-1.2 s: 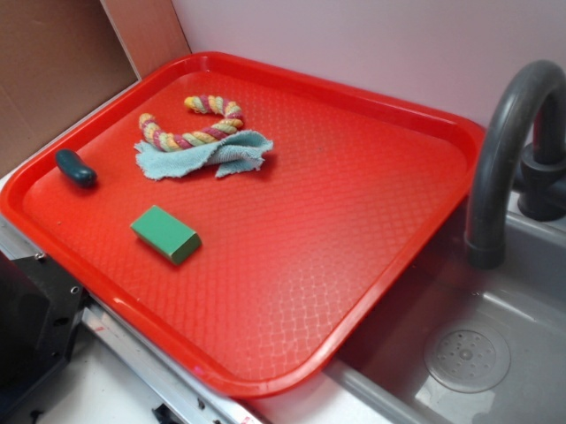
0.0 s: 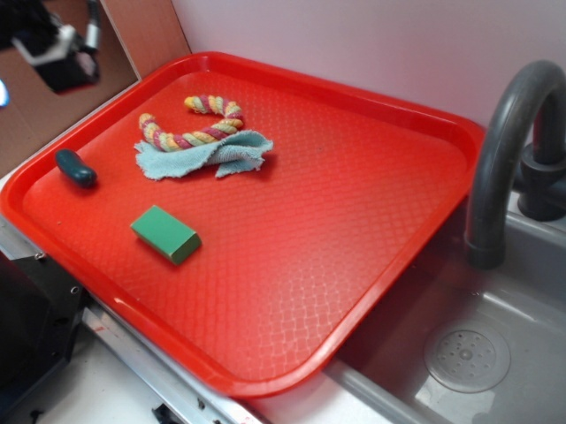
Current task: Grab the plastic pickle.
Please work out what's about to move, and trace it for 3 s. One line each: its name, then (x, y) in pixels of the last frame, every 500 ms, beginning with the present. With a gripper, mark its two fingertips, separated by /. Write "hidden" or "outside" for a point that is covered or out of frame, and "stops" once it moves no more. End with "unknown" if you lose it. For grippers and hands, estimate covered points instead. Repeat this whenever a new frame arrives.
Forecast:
dark green plastic pickle: (76, 168) (76, 168) (76, 168) (92, 155) (103, 144) (108, 122) (111, 110)
robot's right gripper: (1, 107)/(74, 86) (37, 155)/(95, 117) (63, 172)/(113, 136) (74, 182)/(122, 150) (88, 173)/(123, 150) (91, 170)/(127, 150) (112, 102)/(154, 83)

